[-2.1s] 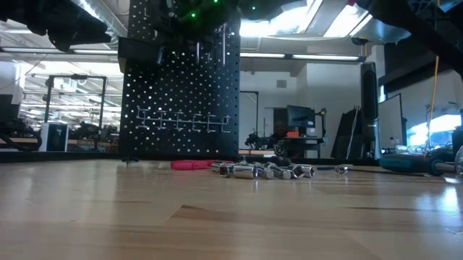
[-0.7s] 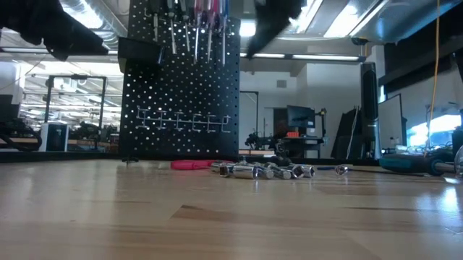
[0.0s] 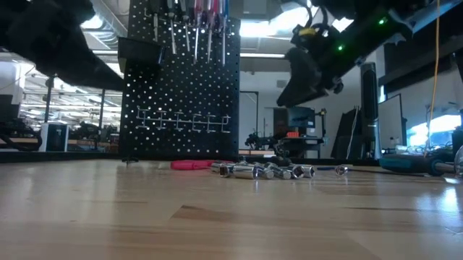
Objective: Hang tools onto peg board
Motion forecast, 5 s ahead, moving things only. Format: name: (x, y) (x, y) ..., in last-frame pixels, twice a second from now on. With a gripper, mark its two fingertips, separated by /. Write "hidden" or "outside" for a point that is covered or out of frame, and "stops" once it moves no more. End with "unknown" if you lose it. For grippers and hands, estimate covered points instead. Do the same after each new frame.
black-handled screwdriver: (289, 162) (289, 162) (289, 162) (289, 162) (289, 162) (289, 162) (276, 130) (237, 78) (215, 29) hidden hidden
robot's left gripper: (126, 88)/(125, 84) (130, 111)/(129, 110) (130, 111)/(129, 110) (130, 111)/(129, 110) (129, 112)/(128, 111) (129, 112)/(128, 111) (129, 112)/(127, 111) (129, 112)/(128, 111) (140, 89)/(140, 84) outside outside
robot's right gripper: (278, 105)/(285, 106) (289, 127)/(297, 128) (281, 153)/(291, 155) (276, 158)/(285, 161) (272, 156)/(281, 161) (276, 169)/(282, 171) (261, 128)/(266, 130) (228, 72)/(232, 75) (207, 17)/(209, 22) outside outside

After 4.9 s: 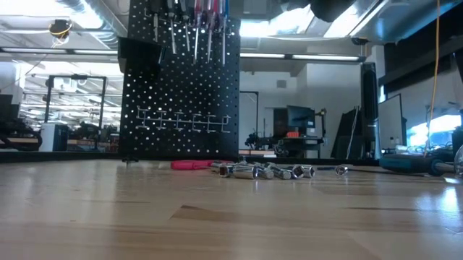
black-handled screwdriver: hidden hidden hidden hidden hidden (225, 69) (228, 95) (227, 109) (226, 114) stops
robot's left gripper: outside outside outside outside outside outside outside (148, 4)/outside (150, 8)/outside stops
robot's right gripper: outside outside outside outside (195, 9)/(198, 11) (220, 68)/(222, 70) (223, 86)/(225, 88) (221, 101)/(223, 101) (221, 108)/(225, 110) (239, 95)/(244, 98) (278, 60)/(280, 68)

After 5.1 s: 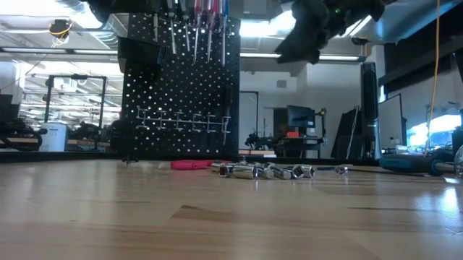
robot's left gripper: (149, 9)/outside (152, 23)/(151, 15) (157, 40)/(157, 33) (146, 58)/(145, 51) (141, 62)/(140, 55) (121, 99)/(116, 95) (131, 108)/(128, 104) (125, 110)/(120, 106) (115, 109)/(108, 104) stops
robot's right gripper: (275, 53)/(276, 63) (255, 64)/(255, 76) (247, 113)/(247, 119) (234, 118)/(236, 123) (229, 115)/(232, 120) (234, 131)/(236, 134) (250, 144)/(253, 145) (363, 129)/(369, 125) (415, 143)/(429, 140) (452, 169)/outside (451, 180)/(459, 179)

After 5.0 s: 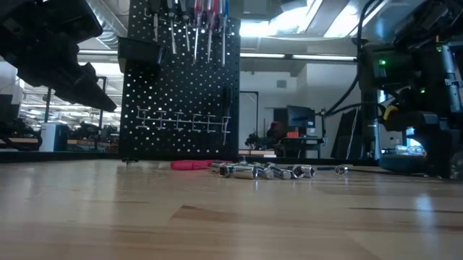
teal-handled screwdriver: (436, 166) (414, 164) (328, 101) (255, 55) (230, 45) (216, 15) (202, 7) (187, 6) (180, 4) stops
robot's left gripper: (115, 109)/(109, 104) (115, 109)/(109, 104) (115, 109)/(109, 104) (115, 109)/(109, 104) (152, 53)/(147, 44) (190, 26)/(190, 17) (196, 18)/(196, 6) (194, 15)/(194, 14) (188, 11)/(188, 11) stops
robot's right gripper: (451, 180)/(459, 179) (425, 171)/(428, 170) (321, 107)/(322, 107) (246, 58)/(248, 59) (220, 41)/(221, 43) outside outside outside outside outside outside

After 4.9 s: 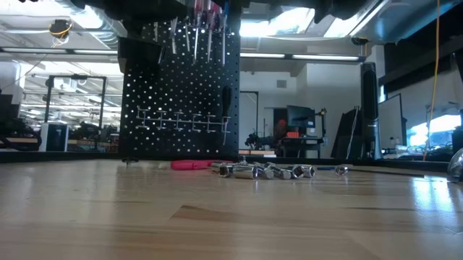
teal-handled screwdriver: (178, 6) (183, 6) (211, 25) (214, 52) (212, 62) (212, 62) (211, 73) (210, 85) (212, 94) (213, 99) (209, 109)
robot's left gripper: (187, 13)/(187, 13) (185, 11)/(184, 5) (151, 26)/(148, 16) (156, 30)/(155, 22) (161, 34)/(161, 26) stops
robot's right gripper: outside outside (203, 32)/(203, 32) (211, 67)/(211, 68) (208, 81)/(209, 81) (207, 77)/(207, 77) (208, 88)/(209, 88) (206, 102)/(207, 102) (209, 112)/(210, 112) (210, 116)/(212, 116) (209, 113)/(213, 114)

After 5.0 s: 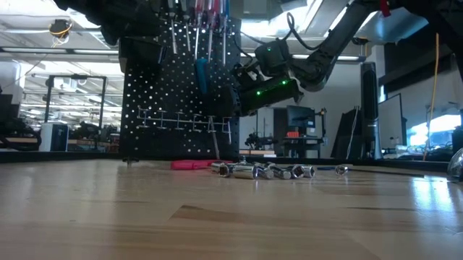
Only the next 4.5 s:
robot's left gripper: (161, 33)/(161, 25) (161, 33)/(161, 26) (160, 35)/(160, 28) (151, 51)/(150, 45) (125, 72)/(123, 65) (121, 87)/(120, 81) (102, 90)/(96, 85) (91, 84)/(84, 78) stops
robot's right gripper: (209, 113)/(213, 114) (209, 114)/(213, 116) (221, 117)/(225, 118) (252, 100)/(256, 102) (309, 116)/(313, 117) (230, 106)/(236, 113) (193, 143)/(200, 145) (199, 165)/(206, 163) (202, 153)/(209, 151) (206, 172)/(211, 170)

